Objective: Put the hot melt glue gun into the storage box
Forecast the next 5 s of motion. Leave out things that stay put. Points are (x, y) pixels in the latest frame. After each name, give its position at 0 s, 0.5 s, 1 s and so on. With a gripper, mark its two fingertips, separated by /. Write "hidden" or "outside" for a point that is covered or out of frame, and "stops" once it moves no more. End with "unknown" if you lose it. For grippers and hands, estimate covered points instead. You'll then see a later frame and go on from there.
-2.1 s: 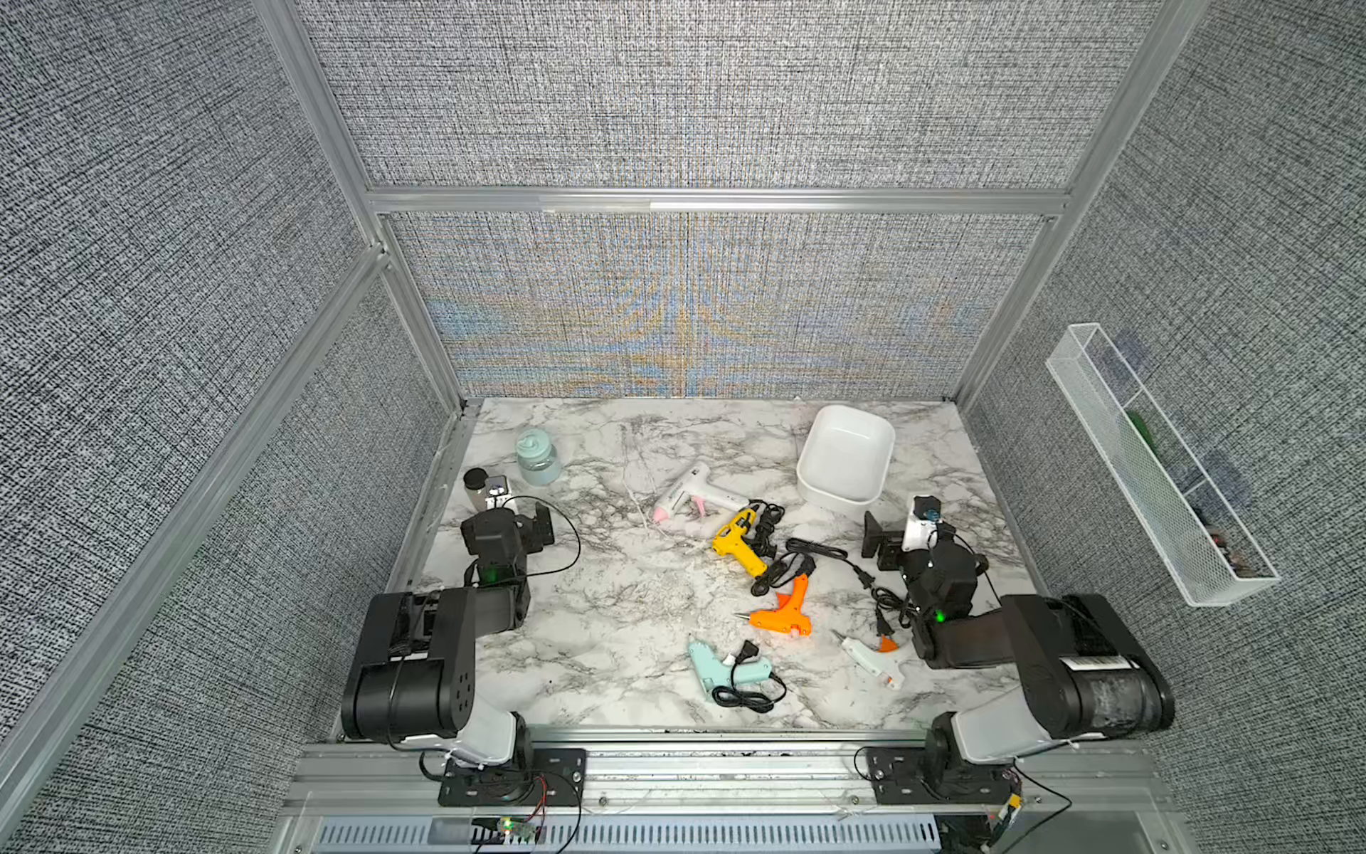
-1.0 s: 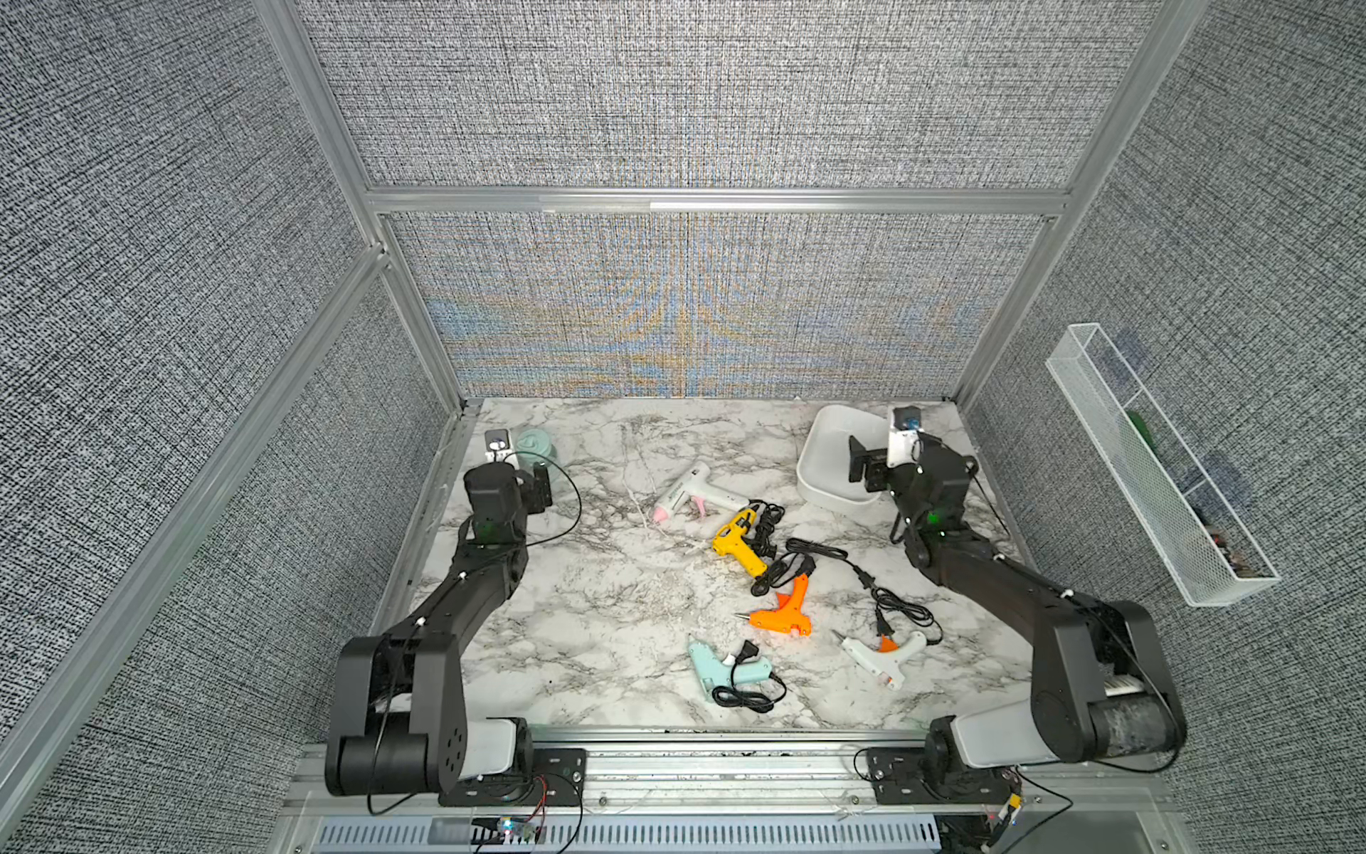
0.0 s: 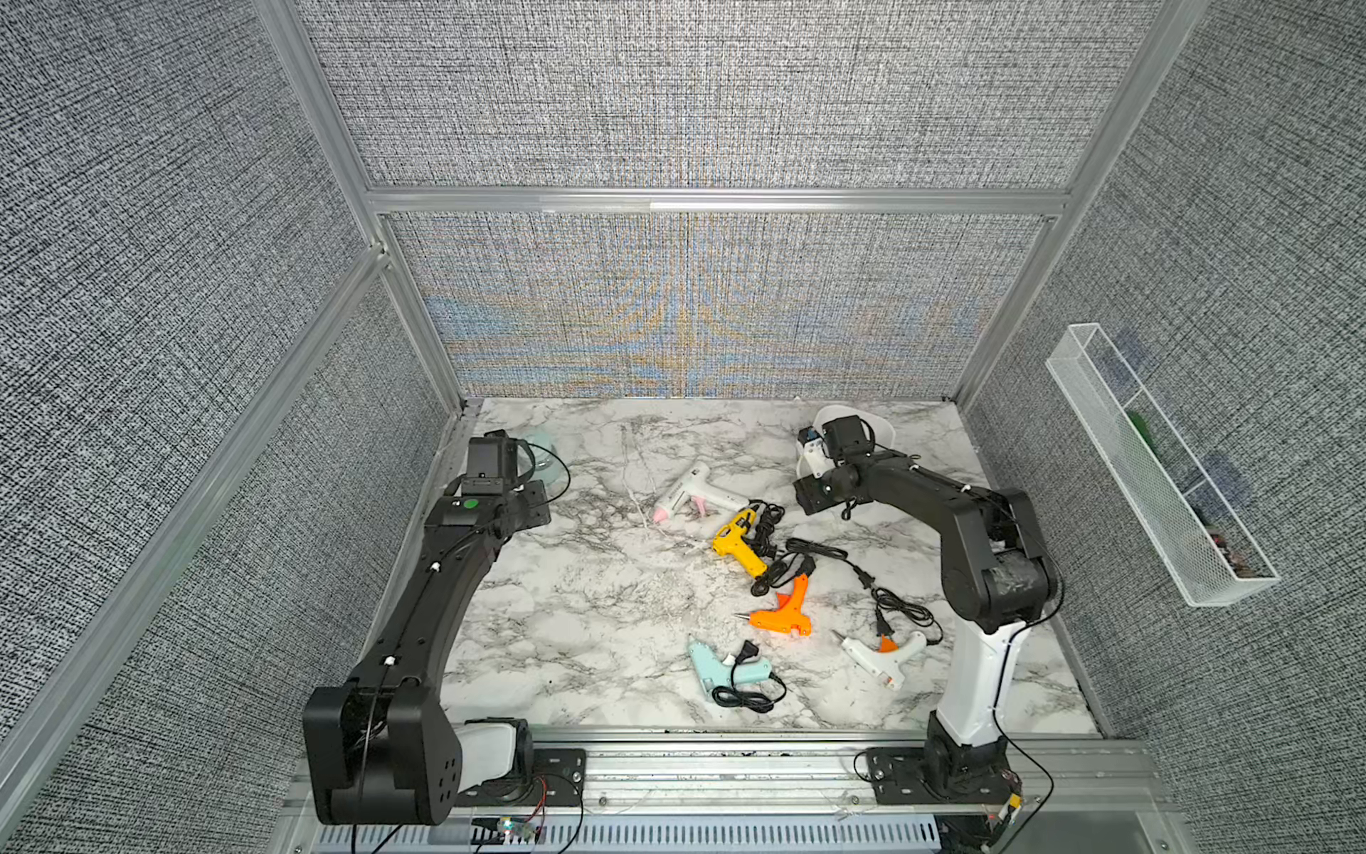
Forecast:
white plastic storage box: (845, 455) (852, 453) (805, 440) (681, 508) (652, 573) (645, 576) stops
robot's left gripper: (509, 507)/(540, 500) (512, 502)/(540, 495) (488, 502)/(513, 495) (434, 521)/(460, 509) (423, 524)/(449, 511) (421, 527)/(452, 512) (486, 517)/(513, 509) (599, 554)/(624, 555) (609, 556)/(635, 557) (603, 551)/(630, 552) (596, 548)/(623, 549)
robot's right gripper: (798, 498)/(828, 486) (812, 482)/(815, 481) (719, 444)/(723, 442) (589, 551)/(593, 548) (576, 595)/(581, 593) (546, 614)/(586, 595) (666, 542)/(715, 528) (779, 580)/(826, 583) (771, 575)/(806, 582) (789, 588)/(804, 591) (790, 572)/(804, 575)

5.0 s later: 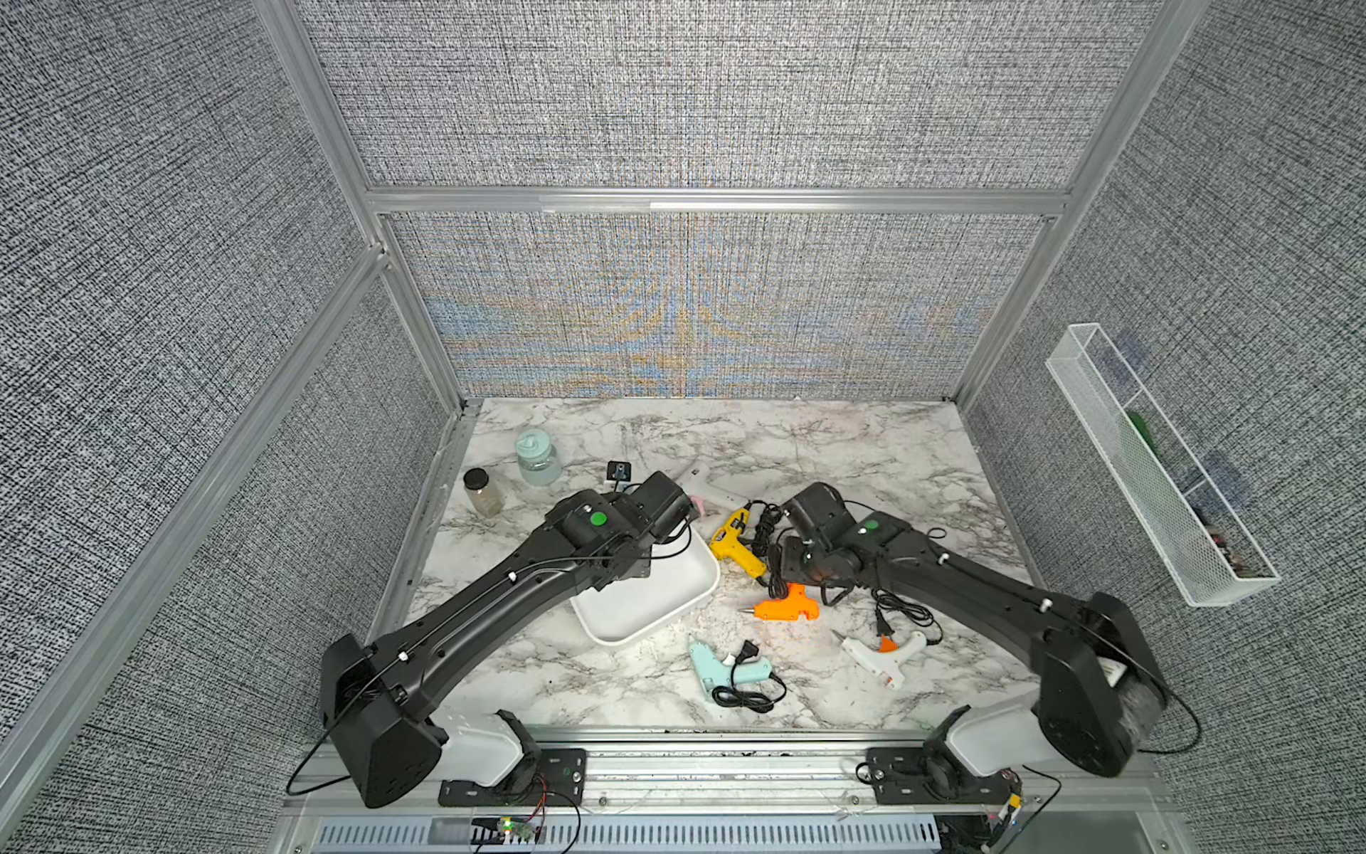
white plastic storage box: (642, 581) (642, 581) (642, 581) (642, 585) (645, 591) (646, 598) (650, 613) (663, 620) (675, 618) (678, 610) (679, 606)
orange glue gun: (790, 602) (768, 564) (670, 564) (681, 591) (679, 600) (677, 604) (680, 605) hidden hidden hidden hidden
mint green glue gun: (726, 673) (726, 673) (726, 673) (726, 673) (726, 673) (726, 673) (730, 675) (743, 684) (753, 692) stops
robot's left gripper: (595, 547)/(623, 548) (551, 527)/(580, 525) (497, 547)/(528, 538) stops
robot's right gripper: (791, 567)/(805, 569) (760, 502)/(775, 500) (654, 522)/(666, 514) (662, 563)/(674, 556) (664, 573)/(675, 567) (653, 550)/(664, 540) (651, 570)/(654, 555) (638, 571)/(635, 555) (656, 613)/(648, 600) (663, 635)/(644, 601) (637, 566)/(628, 505)

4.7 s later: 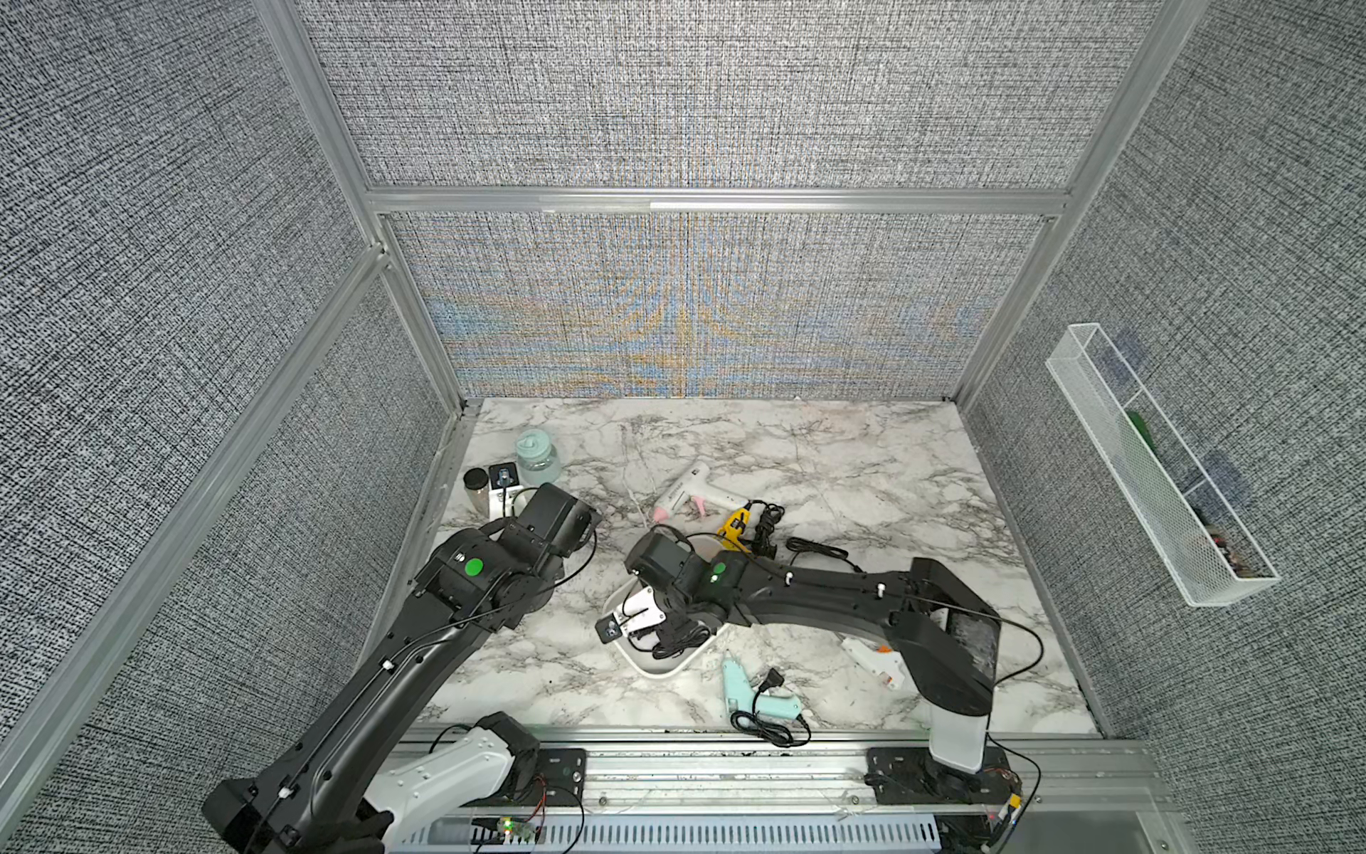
small white glue gun with orange trigger: (881, 655) (881, 655) (881, 655) (881, 655) (884, 659) (881, 652) (847, 600) (776, 553) (721, 574) hidden hidden
robot's left gripper: (495, 549)/(531, 541) (503, 545)/(538, 537) (548, 543)/(581, 539) (621, 557)/(654, 563) (647, 564)/(678, 572) (645, 561)/(676, 569) (644, 551)/(675, 559) (601, 530)/(634, 534) (495, 537)/(534, 528) (506, 547)/(543, 538) (503, 549)/(542, 539)
robot's right gripper: (657, 620)/(632, 567) (685, 518)/(708, 466) (810, 584)/(857, 604) (873, 603)/(917, 644) (877, 638)/(919, 671) (895, 644)/(908, 653) (855, 581)/(869, 588) (754, 500)/(768, 493) (687, 542)/(689, 525) (686, 582)/(679, 566) (677, 597)/(668, 584)

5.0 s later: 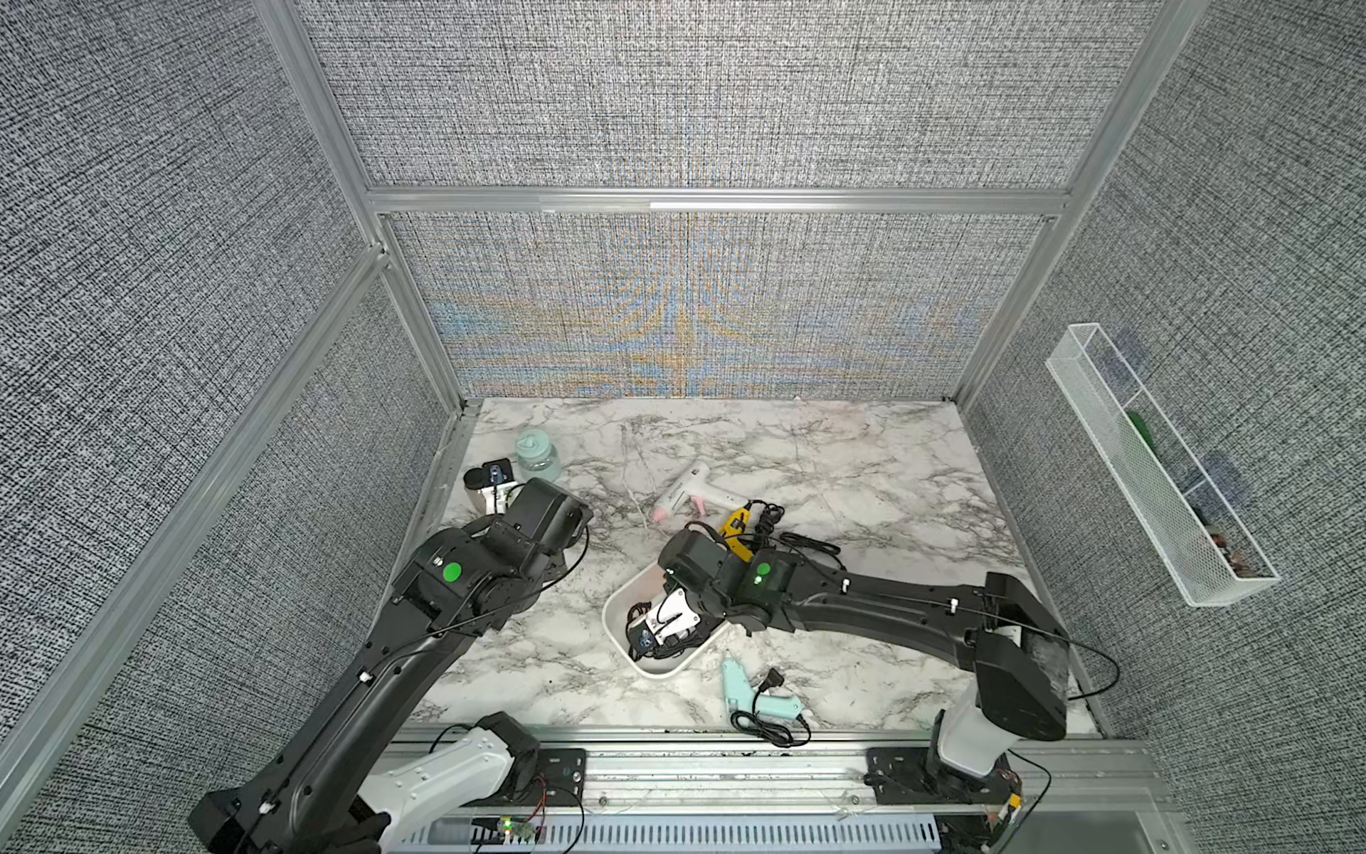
mint green glue gun: (756, 694) (756, 694) (756, 694) (756, 694) (756, 694) (756, 694) (756, 694) (756, 694) (754, 698) (742, 657) (717, 613)
robot's left gripper: (503, 549)/(542, 539) (506, 547)/(545, 538) (507, 546)/(547, 537) (506, 546)/(546, 538) (651, 570)/(686, 583) (727, 672)/(781, 693) (697, 668)/(745, 665) (708, 671)/(749, 666) (723, 676)/(745, 673) (739, 634)/(762, 634) (663, 516)/(680, 529)
robot's right gripper: (677, 597)/(668, 584) (676, 603)/(669, 590) (687, 598)/(676, 576) (678, 597)/(656, 544) (728, 477)/(778, 434) (835, 466)/(899, 470) (842, 476)/(904, 484) stops

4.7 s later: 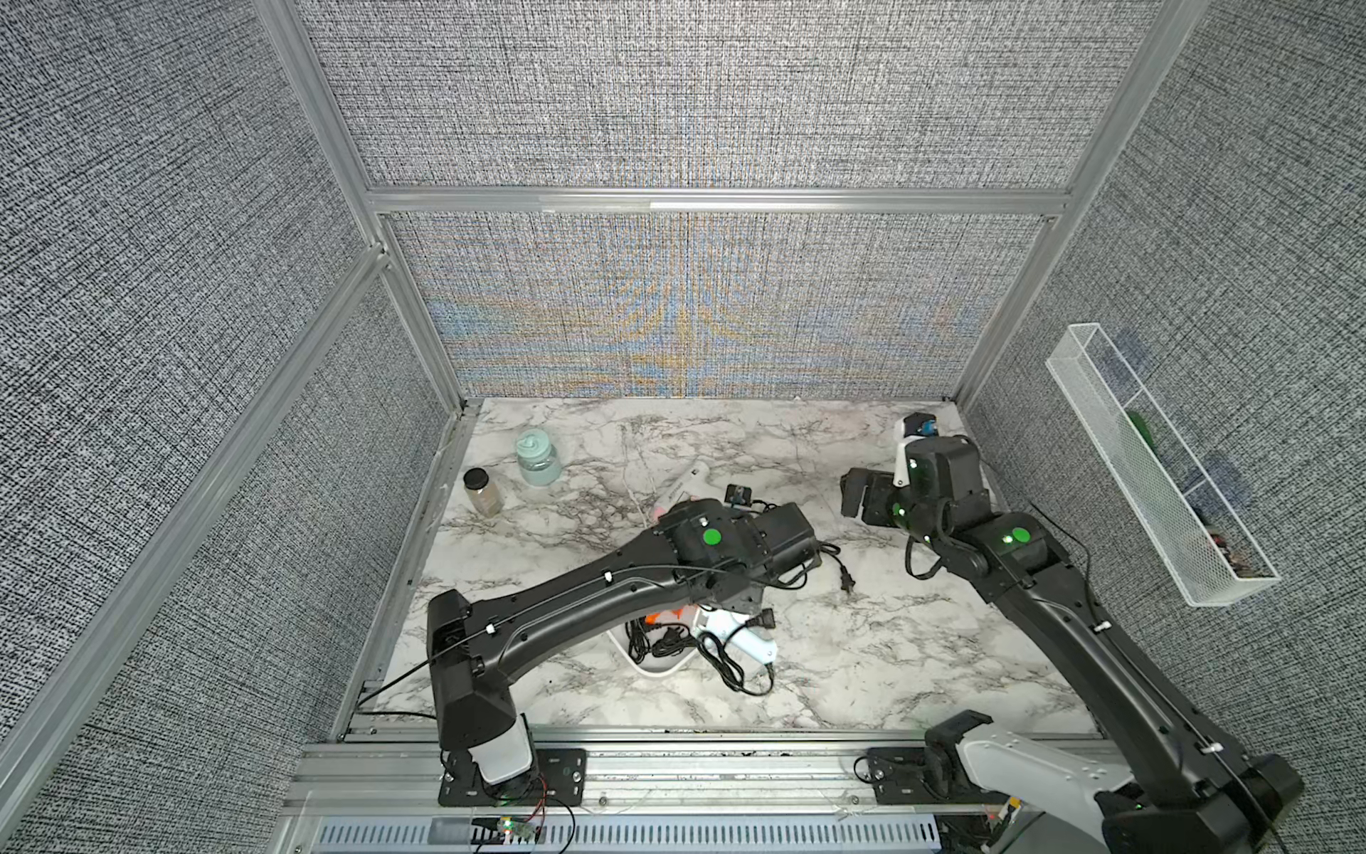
mint green glue gun: (734, 628) (706, 603) (678, 579) hidden hidden hidden hidden (702, 600) stops
robot's left gripper: (710, 582)/(734, 587) (648, 505)/(658, 521) (679, 537)/(684, 558) (708, 576)/(705, 598) (724, 577)/(718, 597) (731, 577)/(725, 599) (729, 567)/(720, 604) (665, 410)/(696, 440) (518, 485)/(565, 487) (503, 506)/(546, 506) (508, 506)/(549, 506)
robot's right gripper: (843, 479)/(904, 486) (842, 480)/(902, 487) (842, 488)/(901, 495) (844, 491)/(903, 498) (845, 493)/(904, 500) (847, 493)/(907, 500) (846, 488)/(906, 496) (800, 471)/(854, 475) (701, 508)/(749, 511) (714, 520)/(749, 527) (728, 517)/(746, 520)

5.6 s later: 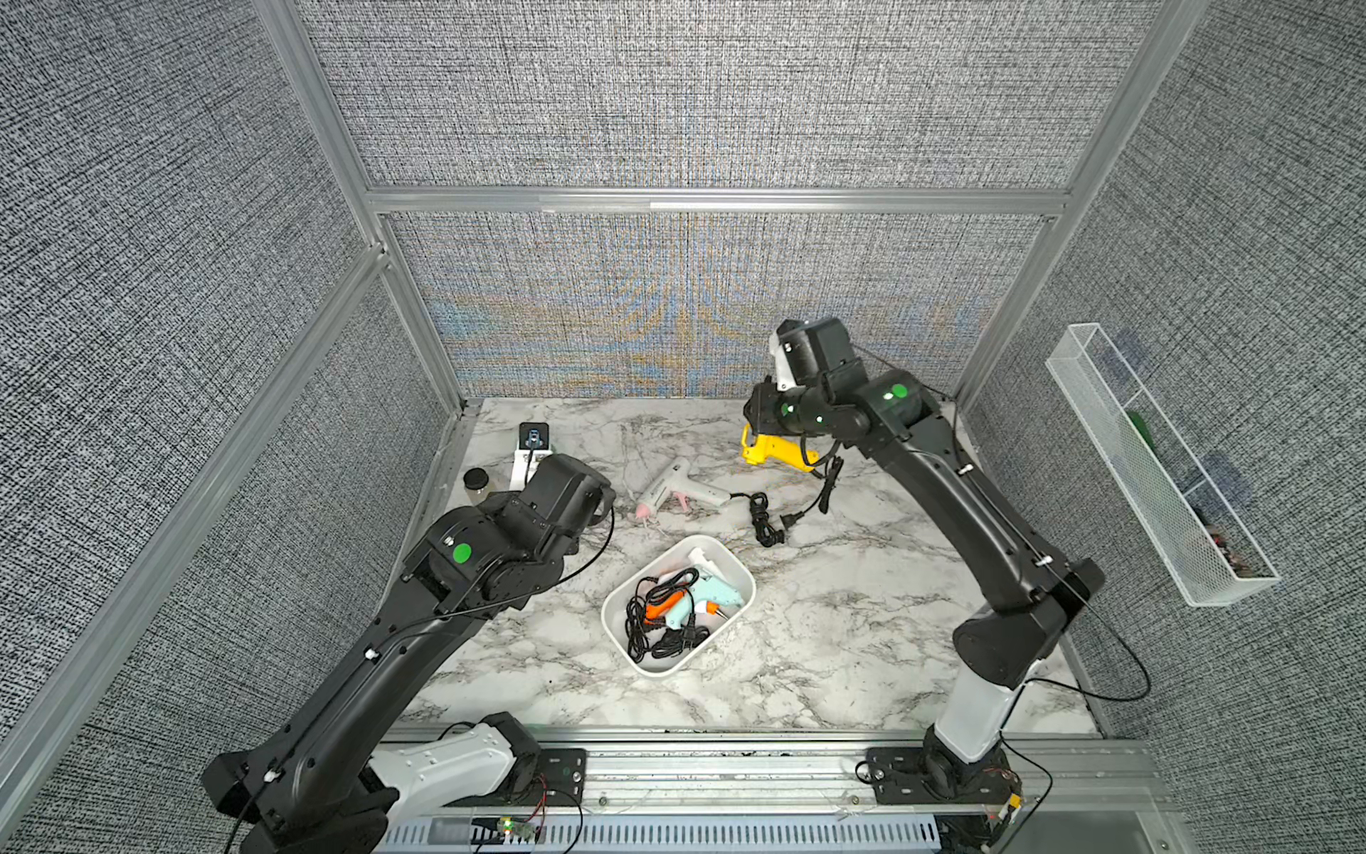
yellow glue gun: (775, 442) (702, 491) (651, 549) (680, 615) hidden hidden (685, 617) stops
robot's left gripper: (513, 503)/(553, 503) (502, 507)/(542, 501) (484, 528)/(531, 512) (555, 496)/(586, 471) (554, 491)/(583, 467) (549, 513)/(580, 489) (557, 524)/(588, 501) (558, 525)/(589, 502) (604, 559)/(638, 550) (651, 582)/(694, 598) (673, 577)/(702, 586)
robot's right gripper: (745, 410)/(768, 411) (666, 459)/(686, 447) (623, 538)/(635, 516) (669, 634)/(666, 598) (653, 662)/(644, 632) (665, 656)/(656, 631) (669, 644)/(659, 621) (663, 640)/(645, 581) (688, 556)/(737, 525) (831, 493)/(884, 515) (836, 499)/(888, 522)

